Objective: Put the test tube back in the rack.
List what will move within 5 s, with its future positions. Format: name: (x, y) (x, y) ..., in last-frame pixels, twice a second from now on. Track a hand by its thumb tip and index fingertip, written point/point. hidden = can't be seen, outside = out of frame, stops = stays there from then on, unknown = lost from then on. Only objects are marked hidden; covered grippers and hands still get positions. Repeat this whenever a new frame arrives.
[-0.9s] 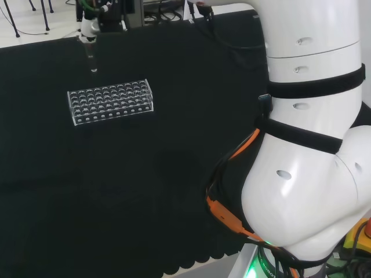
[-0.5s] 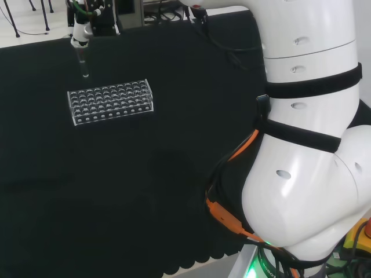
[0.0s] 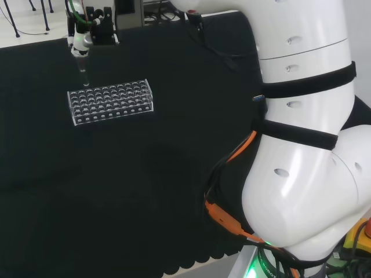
clear test tube: (82, 66) (82, 72) (84, 74) (87, 75) (88, 79) (88, 81) (88, 86) (89, 90) (90, 94) stops
robot hand: (80, 54)/(78, 48) (79, 61)/(78, 55) (82, 63)/(81, 57) (85, 65)/(83, 58) (87, 68)/(85, 62) (86, 70)/(85, 64) (87, 75)/(86, 69) (87, 79)/(86, 73) (87, 83)/(86, 77) (88, 87)/(87, 81) (78, 84)/(74, 65)

